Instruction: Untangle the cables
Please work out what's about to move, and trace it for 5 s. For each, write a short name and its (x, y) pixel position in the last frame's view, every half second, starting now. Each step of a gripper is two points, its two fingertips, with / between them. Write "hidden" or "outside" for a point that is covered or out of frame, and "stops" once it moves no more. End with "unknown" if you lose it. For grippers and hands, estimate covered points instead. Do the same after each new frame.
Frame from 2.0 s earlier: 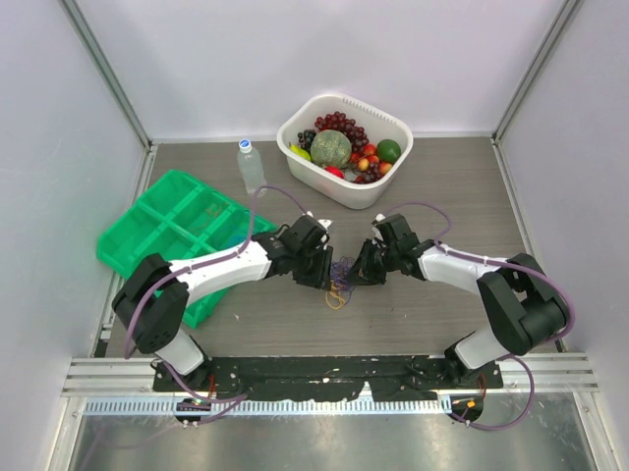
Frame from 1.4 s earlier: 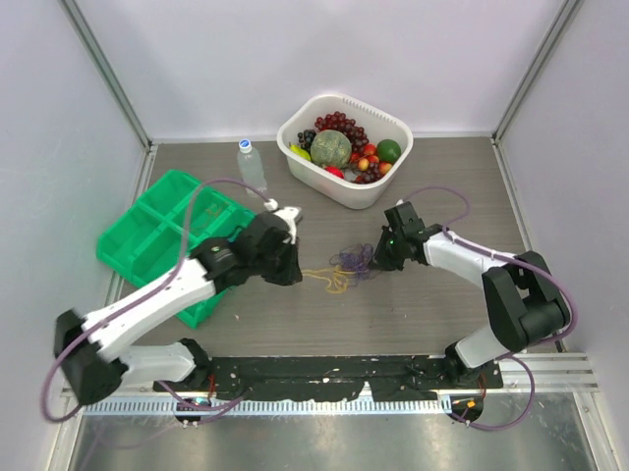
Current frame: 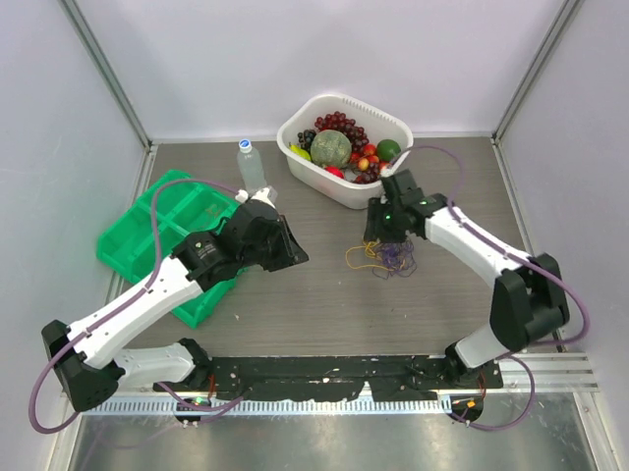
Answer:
yellow cable: (368, 252) (374, 258) (378, 261) (379, 265) (375, 269) (366, 272) (364, 273) (362, 271) (358, 261) (354, 220) (356, 208)
dark purple cable: (395, 257) (397, 260) (398, 261) (398, 261) hidden (381, 273) (382, 273) (383, 273) (380, 270) (370, 261) (364, 262)
purple cable: (395, 258) (397, 261) (399, 262) (399, 262) hidden (382, 274) (383, 274) (384, 274) (381, 271) (372, 264) (368, 267)
brown cable: (397, 260) (399, 262) (401, 263) (401, 263) hidden (383, 275) (384, 275) (384, 275) (382, 272) (375, 266) (371, 269)
robot's left gripper: (303, 257)/(307, 256) (305, 265)/(321, 258) (307, 267)/(324, 260) (305, 269)/(323, 261) (297, 282)/(312, 271) (289, 287)/(300, 273) (313, 287)/(327, 273) (313, 283)/(326, 270) (311, 285)/(325, 272) (300, 271)/(311, 260) (318, 219)/(325, 216)
robot's right gripper: (364, 240)/(379, 241) (349, 269)/(367, 263) (356, 268)/(373, 260) (355, 274)/(371, 267) (357, 287)/(361, 284) (329, 284)/(329, 284) (330, 277)/(342, 271) (341, 275)/(353, 266) (345, 279)/(349, 276) (335, 181)/(335, 181) (349, 197)/(349, 197)

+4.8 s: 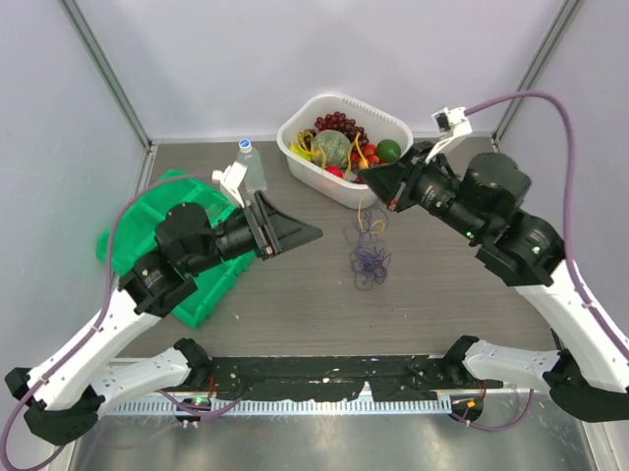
yellow cable: (349, 175) (365, 256) (360, 254) (356, 254) (349, 258) (348, 259) (345, 257) (341, 255) (315, 220) (234, 187) (262, 200)
dark purple cable: (368, 255) (361, 272) (366, 271) (366, 268) (354, 272) (352, 270) (353, 268) (354, 266) (371, 267) (383, 268) (385, 269)
purple cable: (370, 263) (366, 272) (369, 270) (370, 268) (367, 270) (367, 270) (368, 270) (369, 271) (378, 270) (384, 269) (386, 270)
brown cable: (371, 266) (370, 273) (372, 271) (374, 270) (374, 270) (374, 270) (374, 271) (375, 273) (384, 273) (390, 273) (390, 273)
robot's left gripper: (312, 235)/(321, 230) (327, 250)/(335, 244) (338, 238)/(347, 236) (341, 241)/(350, 242) (335, 239)/(347, 242) (344, 234)/(344, 234) (327, 229)/(327, 229) (329, 230)/(329, 230) (300, 167)/(300, 167) (266, 131)/(266, 131) (239, 136)/(239, 136)
robot's right gripper: (357, 172)/(357, 172) (356, 229)/(356, 229) (343, 225)/(343, 225) (334, 223)/(334, 223) (332, 221)/(332, 221) (333, 220)/(345, 231) (351, 264)/(371, 261) (332, 262)/(337, 260) (375, 266)/(375, 266) (396, 276)/(397, 276) (382, 265)/(400, 270)

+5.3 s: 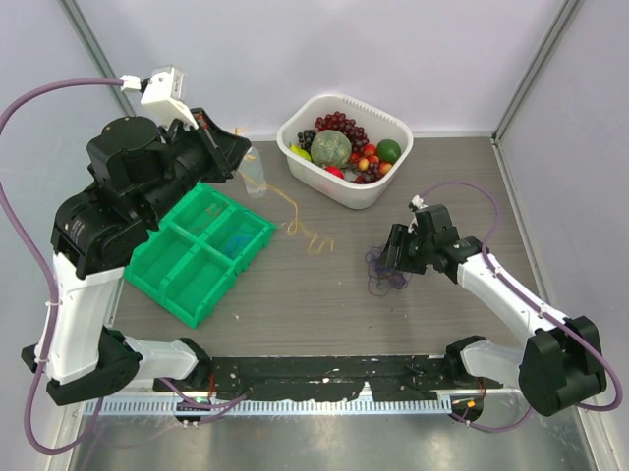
yellow cable: (287, 208) (252, 198) (225, 243) (198, 287) (198, 288) (198, 288) (198, 288) (198, 288) (198, 288) hidden hidden
dark purple cable: (385, 270) (386, 270) (386, 271) (387, 272) (387, 271) (386, 271) (377, 277) (370, 276) stops
purple cable: (386, 271) (387, 271) (387, 272) (388, 273) (388, 272) (387, 272) (379, 278) (372, 279) stops
brown cable: (390, 274) (390, 274) (391, 274) (391, 275) (391, 275) (391, 275) (384, 279) stops
robot's left gripper: (248, 140)/(248, 140) (216, 148)/(216, 148) (204, 220)/(204, 220) (214, 274)/(214, 274) (205, 281)/(216, 265) (228, 270)/(241, 253) (280, 285)/(290, 277) (321, 288)/(331, 281) (352, 276)/(355, 274) (346, 281)/(353, 278) (350, 278)/(354, 276)
robot's right gripper: (378, 262)/(395, 266) (375, 263)/(390, 266) (369, 259)/(384, 261) (369, 258)/(384, 261) (373, 261)/(388, 264) (383, 265)/(398, 267) (354, 282)/(359, 282) (359, 273)/(370, 276) (389, 265)/(399, 269) (380, 258)/(390, 260) (371, 263)/(381, 265)

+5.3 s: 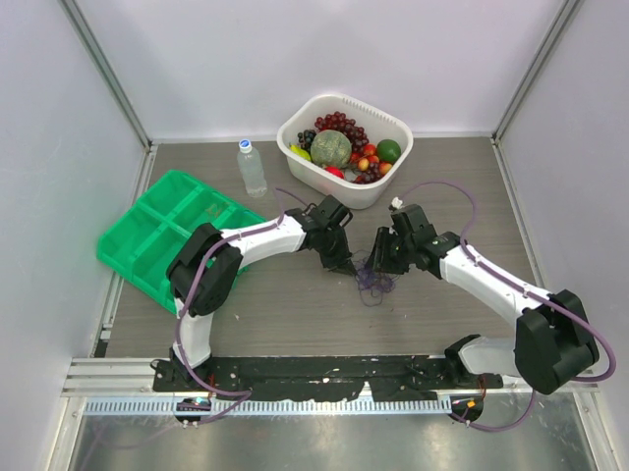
dark purple cable: (371, 277) (370, 269) (365, 238) (299, 162) (251, 153) (220, 152) (302, 184) (272, 165) (217, 146) (167, 186) (154, 208)
purple cable: (374, 280) (373, 277) (373, 267) (368, 253) (371, 259) (377, 263) (373, 269) stops
brown cable: (381, 282) (379, 278) (379, 272) (378, 258) (381, 261) (390, 266) (394, 278) stops
robot's left gripper: (354, 273)/(355, 273) (361, 254)/(361, 254) (357, 178)/(357, 178) (256, 99)/(256, 99) (216, 74)/(216, 74) (166, 91)/(166, 91) (282, 149)/(282, 149) (258, 111)/(258, 111) (173, 78)/(173, 78) (128, 100)/(128, 100) (116, 142)/(116, 142)
robot's right gripper: (367, 267)/(376, 269) (359, 281)/(365, 283) (364, 276)/(369, 278) (382, 269)/(387, 271) (396, 266)/(402, 268) (417, 259)/(431, 264) (384, 262)/(404, 266) (384, 266)/(404, 270) stops

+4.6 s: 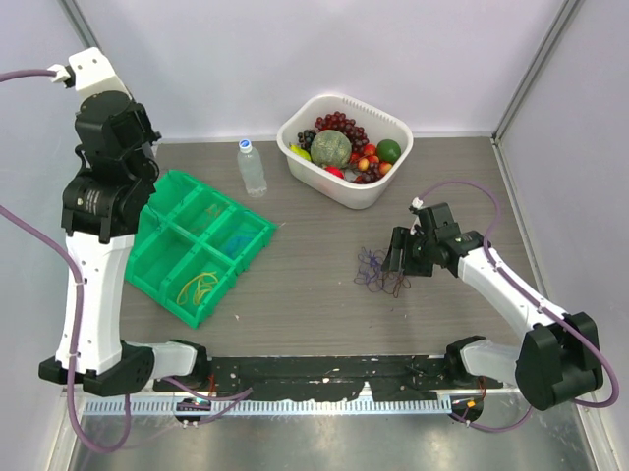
dark purple cable: (152, 204) (155, 209) (157, 214) (160, 245) (167, 249) stops
robot's left gripper: (126, 115)/(126, 115) (116, 143)/(116, 143) (116, 150)/(116, 150) (114, 205)/(114, 205) (142, 219)/(142, 219) (159, 232)/(159, 232) (132, 187)/(132, 187) (158, 218)/(158, 218) (160, 221)/(160, 221) (170, 221)/(170, 221) (149, 224)/(149, 224)

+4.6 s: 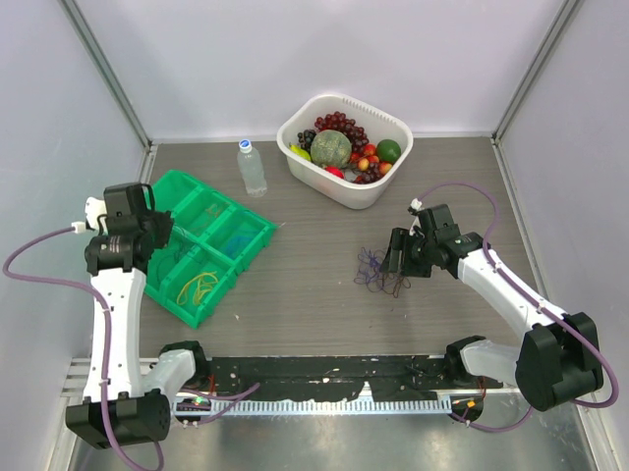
dark purple cable: (172, 248) (167, 250) (167, 253) (169, 258) stops
purple cable: (372, 270) (372, 270) (372, 270) (372, 270) (372, 270) (372, 270) (361, 278) (352, 278) (357, 279) (356, 280) (354, 288)
brown cable: (393, 279) (393, 279) (393, 279) (393, 279) (393, 279) (393, 279) (375, 288) (366, 293) stops
robot's left gripper: (169, 222)/(169, 222) (143, 222)/(143, 222) (136, 200)/(136, 200) (164, 236)/(164, 236) (165, 250)/(171, 230) (309, 287)/(326, 283) (324, 310)/(344, 309) (315, 296)/(337, 293) (333, 276)/(349, 282) (346, 272)/(348, 272) (352, 277)/(352, 277)
robot's right gripper: (381, 269)/(400, 273) (381, 269)/(400, 273) (381, 269)/(400, 273) (381, 269)/(400, 273) (381, 270)/(400, 273) (381, 262)/(401, 266) (353, 280)/(368, 279) (367, 278)/(383, 279) (373, 282)/(389, 284) (365, 285)/(381, 287) (351, 276)/(372, 280)

